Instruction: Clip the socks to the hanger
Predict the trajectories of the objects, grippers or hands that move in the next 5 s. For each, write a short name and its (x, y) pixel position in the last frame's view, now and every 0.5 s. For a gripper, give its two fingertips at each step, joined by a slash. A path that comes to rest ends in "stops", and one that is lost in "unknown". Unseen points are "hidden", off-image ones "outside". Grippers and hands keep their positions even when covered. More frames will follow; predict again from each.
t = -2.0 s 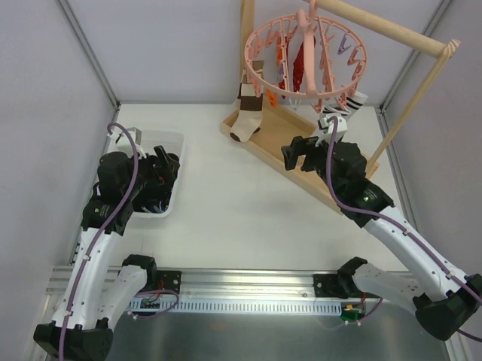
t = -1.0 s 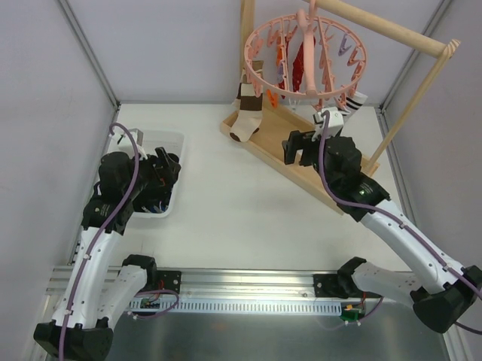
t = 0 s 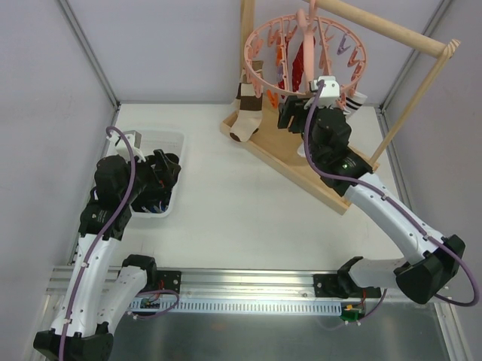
navy Santa sock: hidden hidden hidden hidden hidden hidden (159, 174) (159, 174) (158, 173) (156, 166) (155, 142)
robot's left gripper: (153, 168)/(179, 165) (153, 168)/(179, 165) (154, 168)/(180, 165) (154, 168)/(180, 165) (154, 168)/(180, 165) (140, 176)/(167, 166) (142, 173)/(162, 162) (154, 169)/(170, 161) (162, 172)/(170, 169) (158, 150)/(159, 150) (141, 112)/(142, 111)
robot's right gripper: (281, 104)/(302, 103) (282, 102)/(304, 101) (280, 102)/(296, 101) (280, 98)/(298, 97) (286, 93)/(292, 93) (285, 92)/(291, 92) (282, 94)/(287, 94) (283, 96)/(288, 96) (286, 95)/(291, 95) stops

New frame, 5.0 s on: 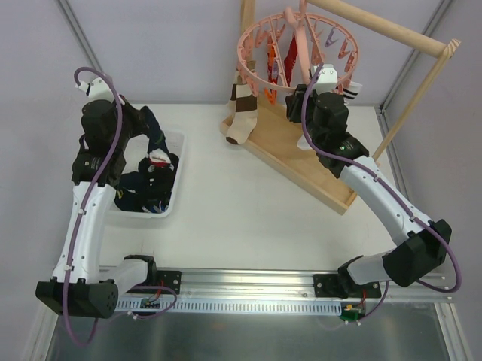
navy Santa sock: (155, 141) (148, 147) (152, 147) (152, 155) hidden (138, 184) (135, 187) (133, 188) (133, 188) (133, 187) (152, 153)
robot's left gripper: (142, 112)/(142, 112) (136, 122)/(136, 121) (142, 125)/(142, 125) (130, 130)/(131, 130) (100, 128)/(101, 128) (158, 157)/(178, 153) (110, 173)/(132, 153) (112, 190)/(124, 169) (112, 195)/(121, 177) (116, 184)/(118, 182) (134, 133)/(134, 133)

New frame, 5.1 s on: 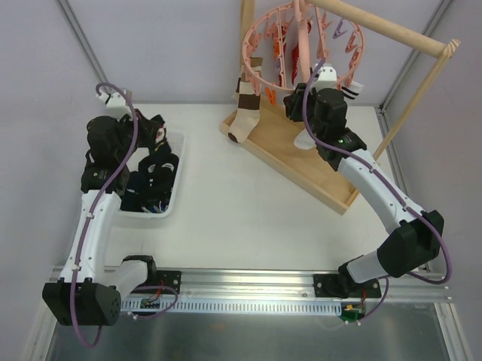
navy Santa sock: (157, 143) (219, 146) (257, 154) (276, 147) (283, 145) (283, 143) (283, 139) stops
robot's left gripper: (157, 122)/(157, 122) (213, 116)/(213, 116) (259, 126)/(260, 126) (284, 124)/(284, 124) (290, 119)/(290, 120) (292, 114)/(292, 114) (292, 108)/(292, 109) (292, 108)/(292, 108) (291, 106)/(291, 106) (290, 104)/(290, 105) (288, 109)/(289, 112)
robot's right gripper: (286, 98)/(291, 98) (287, 98)/(292, 98) (288, 99)/(292, 99) (289, 99)/(293, 99) (290, 101)/(294, 101) (290, 101)/(294, 101) (291, 101)/(295, 101) (292, 102)/(296, 102) (294, 101)/(299, 102) (288, 102)/(306, 104) (296, 103)/(320, 106)

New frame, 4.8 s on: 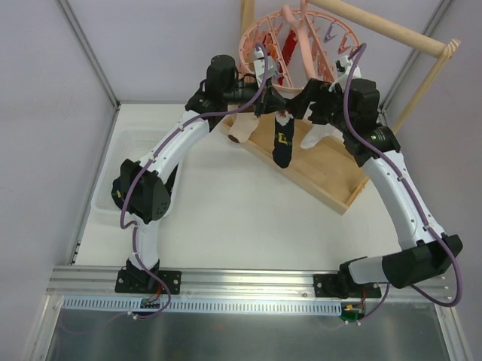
dark navy sock: (131, 193) (131, 193) (131, 193) (131, 193) (131, 193) (131, 193) (131, 183) (131, 166) (143, 165) (156, 169) (160, 172)
robot's left gripper: (290, 105)/(290, 105) (279, 108)/(285, 129) (231, 116)/(252, 127) (144, 159)/(168, 145) (117, 191)/(131, 168) (114, 198)/(125, 177) (121, 181)/(124, 175) (120, 154)/(121, 154) (131, 147)/(132, 147) (143, 163)/(154, 148) (140, 157)/(158, 142)
robot's right gripper: (289, 103)/(311, 106) (309, 105)/(336, 107) (309, 130)/(336, 129) (291, 154)/(317, 149) (286, 161)/(310, 156) (285, 157)/(310, 152) (288, 153)/(314, 148) (294, 147)/(320, 145) (295, 145)/(320, 144) (293, 147)/(318, 146) (275, 137)/(299, 132)

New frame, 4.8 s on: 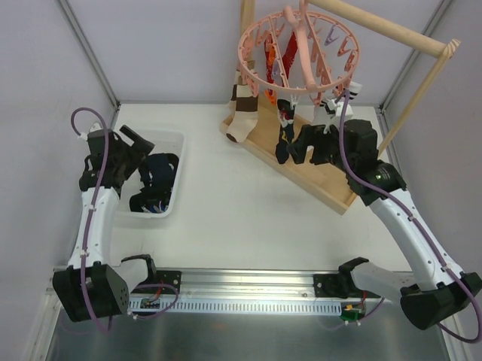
pink round clip hanger: (298, 52) (300, 52) (299, 52) (304, 47) (308, 42) (306, 44) (306, 44) (308, 41) stops
navy Santa sock: (285, 132) (289, 132) (289, 131) (291, 129) (293, 126) (292, 129) (292, 128) (290, 125) (296, 121) (290, 132) hidden
robot's left gripper: (137, 162)/(153, 144) (144, 160)/(163, 146) (146, 162)/(165, 147) (146, 163)/(165, 148) (146, 165)/(166, 150) (147, 166)/(166, 152) (147, 167)/(166, 152) (147, 166)/(166, 151) (147, 166)/(166, 151) (153, 162)/(171, 149) (181, 129)/(199, 123)
robot's right gripper: (288, 147)/(312, 143) (258, 119)/(281, 117) (256, 103)/(281, 100) (260, 102)/(283, 96) (263, 93)/(280, 88) (263, 97)/(280, 93) (267, 98)/(285, 95) (268, 91)/(280, 89) (261, 89)/(280, 85) (263, 100)/(284, 96) (268, 96)/(288, 93)

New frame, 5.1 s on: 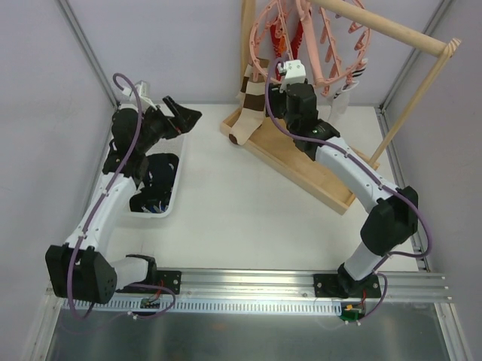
pink round clip hanger: (310, 39) (310, 39) (310, 40) (309, 42) (309, 42) (309, 43) (314, 45) (315, 48) stops
navy Santa sock: hidden hidden hidden (306, 127) (312, 117) (304, 126) (318, 125) (308, 134) (318, 131) (317, 133) (312, 135)
robot's left gripper: (183, 118)/(200, 112) (216, 79)/(231, 75) (248, 65)/(260, 59) (254, 65)/(264, 55) (254, 69)/(263, 56) (260, 64)/(263, 60) (267, 71)/(269, 67) stops
robot's right gripper: (269, 98)/(288, 95) (277, 95)/(296, 92) (290, 91)/(308, 90) (295, 91)/(312, 89) (298, 89)/(316, 88) (292, 93)/(309, 91) (291, 98)/(309, 92) (289, 107)/(305, 99) (291, 119)/(307, 112) (290, 111)/(305, 103) (289, 108)/(304, 101)

